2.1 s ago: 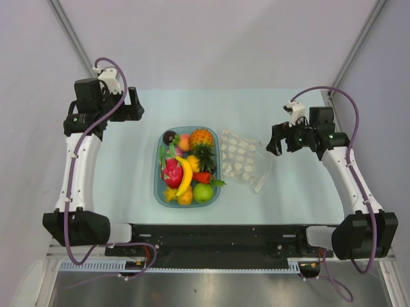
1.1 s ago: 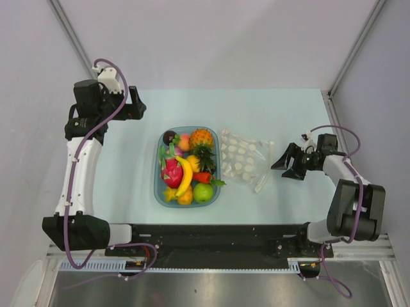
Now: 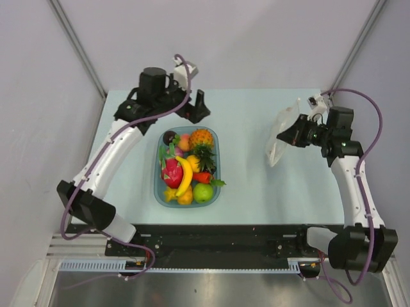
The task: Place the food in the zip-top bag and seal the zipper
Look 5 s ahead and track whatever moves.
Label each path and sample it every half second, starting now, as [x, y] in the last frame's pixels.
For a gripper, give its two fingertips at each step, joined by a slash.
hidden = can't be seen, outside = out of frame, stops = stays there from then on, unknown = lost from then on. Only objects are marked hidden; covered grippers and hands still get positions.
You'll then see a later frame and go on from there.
clear dotted zip-top bag: [281, 134] [260, 142] [250, 149] [257, 145] [254, 142] [261, 140] [266, 148] [269, 151] stops
robot's left gripper: [193, 100]/[210, 112] [237, 117]/[251, 123] [249, 128]/[260, 132] [257, 136]/[257, 136] [256, 131]/[256, 131] [252, 130]/[252, 130] [233, 129]/[242, 132] [195, 116]/[200, 137] [202, 144]/[189, 163] [211, 152]/[197, 167] [205, 158]/[205, 158]
robot's right gripper: [277, 136]/[277, 136] [264, 146]/[264, 146] [254, 150]/[254, 150] [254, 150]/[257, 148] [262, 141]/[276, 138] [271, 140]/[271, 140] [279, 148]/[279, 148] [274, 149]/[274, 149] stops

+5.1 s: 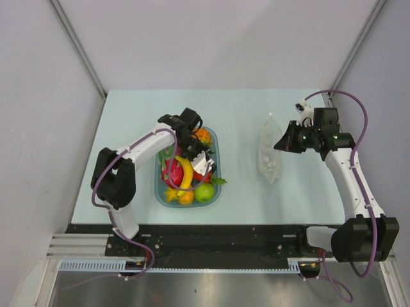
clear dotted zip-top bag: [270, 149] [258, 139] [246, 141] [241, 145] [242, 148] [240, 151] [239, 154] [241, 158] [245, 156] [249, 153] [247, 151]
toy pineapple: [202, 145] [200, 122] [214, 109] [237, 118] [243, 128] [236, 136] [236, 150] [239, 157] [245, 156] [250, 154] [246, 152]
robot's left gripper: [205, 158]/[205, 158] [205, 136]/[205, 136] [212, 91]/[212, 91] [252, 111]/[252, 111] [241, 109]/[241, 109] [246, 118]/[246, 118] [240, 133]/[240, 133] [251, 142]/[251, 142] [244, 134]/[246, 134] [222, 132]/[237, 136] [219, 153]/[226, 154]
robot's right gripper: [275, 147]/[275, 147] [262, 138]/[262, 138] [251, 141]/[251, 141] [249, 140]/[249, 140] [252, 140]/[252, 140] [253, 140]/[253, 140] [252, 141]/[252, 141] [254, 137]/[254, 137] [251, 140]/[251, 140] [256, 139]/[256, 139] [256, 139]/[256, 139]

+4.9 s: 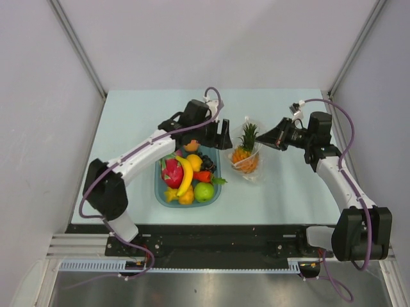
dark purple mangosteen: hidden hidden [175, 139] [175, 139] [175, 139] [176, 139] [179, 143] [183, 143] [216, 107] [259, 135] [240, 168]
peach: [191, 143] [191, 143] [191, 143] [191, 143] [191, 143] [192, 143] [196, 143] [200, 143] stops
robot's left gripper: [215, 142]/[231, 146] [233, 147]/[233, 147] [237, 142]/[237, 142] [200, 132]/[215, 135] [159, 134]/[173, 134] [171, 135]/[185, 135] [170, 140]/[185, 140] [177, 141]/[188, 142] [207, 103]/[218, 108] [251, 125]/[262, 135] [206, 108]/[225, 115]
robot's right gripper: [256, 139]/[256, 139] [260, 138]/[260, 138] [265, 146]/[265, 146] [262, 148]/[262, 148] [258, 145]/[258, 145] [259, 143]/[259, 143] stops

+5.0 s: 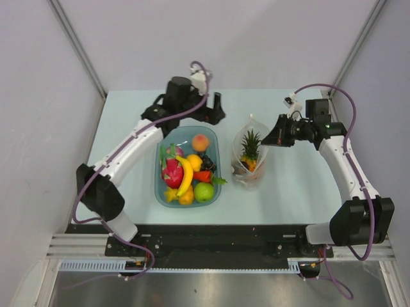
peach: [200, 143] [200, 143] [201, 143] [211, 119] [231, 143] [242, 153] [243, 154] [243, 154] [243, 154] [242, 160] [243, 158]
carrot with green leaves: [207, 177] [207, 177] [207, 177] [207, 177] [207, 177] [207, 177] [207, 178] [209, 172] [234, 124] [257, 124] [258, 129]
robot's left gripper: [206, 108]/[225, 115] [189, 134]/[207, 137] [194, 144]/[207, 146] [211, 100]/[223, 105] [244, 129]/[256, 141] [203, 127]/[216, 143] [206, 168]/[205, 187] [210, 171]/[209, 178] [235, 121]/[236, 129] [260, 120]/[263, 128] [256, 126]/[259, 132]

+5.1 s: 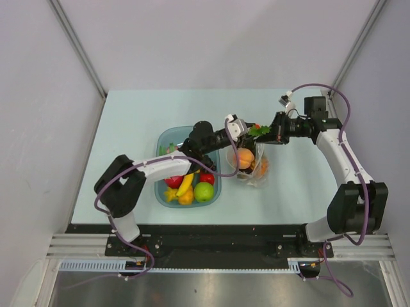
peach: [243, 158] [239, 153] [238, 151] [240, 157] [237, 161] [237, 161] [237, 159] [238, 161] [236, 162] stops
carrot with green leaves: [258, 130] [259, 131] [259, 132] [256, 134] [251, 136] [251, 136] [252, 137] [252, 136] [249, 137] stops
red tomato: [207, 178] [207, 178] [207, 178] [207, 178] [207, 178] [207, 179] [206, 178] [207, 167] [221, 144] [236, 140] [239, 147]
yellow lemon: [194, 163] [194, 163] [194, 163] [194, 163] hidden hidden hidden hidden [192, 153] stops
robot's left gripper: [256, 126]/[259, 133] [256, 126]/[260, 131] [249, 123]/[258, 141] [204, 120]/[213, 136] [204, 171]/[207, 179] [203, 173]/[212, 181] [204, 173]/[212, 179] [204, 163]/[207, 166] [216, 134]/[219, 137] [244, 139]/[246, 142] [232, 138]/[241, 158]

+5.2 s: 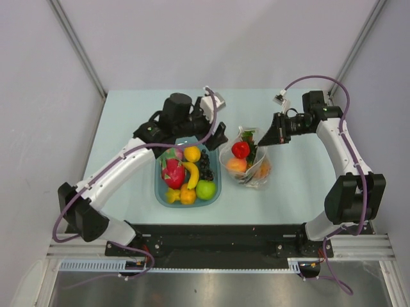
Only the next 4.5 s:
toy pineapple: [258, 161] [261, 163] [262, 167] [258, 170] [254, 168] [254, 168] [251, 169] stops
dark purple mangosteen: [242, 177] [244, 176] [244, 177] [240, 180] [234, 178] [235, 176] [233, 169] [228, 164] stops
carrot with green leaves: [247, 138] [254, 141] [258, 143] hidden hidden hidden hidden hidden [263, 151] [264, 151]
red tomato: [241, 150] [249, 145] [254, 142] [248, 144] [241, 143] [244, 141] [251, 145] [254, 151] stops
robot's left gripper: [215, 123]/[228, 140] [222, 145]/[233, 155] [247, 148]/[247, 148] [250, 133]/[251, 134] [228, 138]/[236, 142] [226, 144]/[231, 148] [247, 138]/[247, 138] [244, 153]/[244, 153] [239, 153]/[239, 153] [243, 152]/[243, 152]
robot's right gripper: [259, 144]/[259, 144] [258, 144]/[258, 144] [254, 147]/[254, 147] [254, 154]/[254, 154] [249, 151]/[249, 151] [249, 152]/[249, 152] [242, 159]/[243, 158] [255, 159]/[263, 151] [275, 156]/[283, 143] [263, 154]/[267, 142]

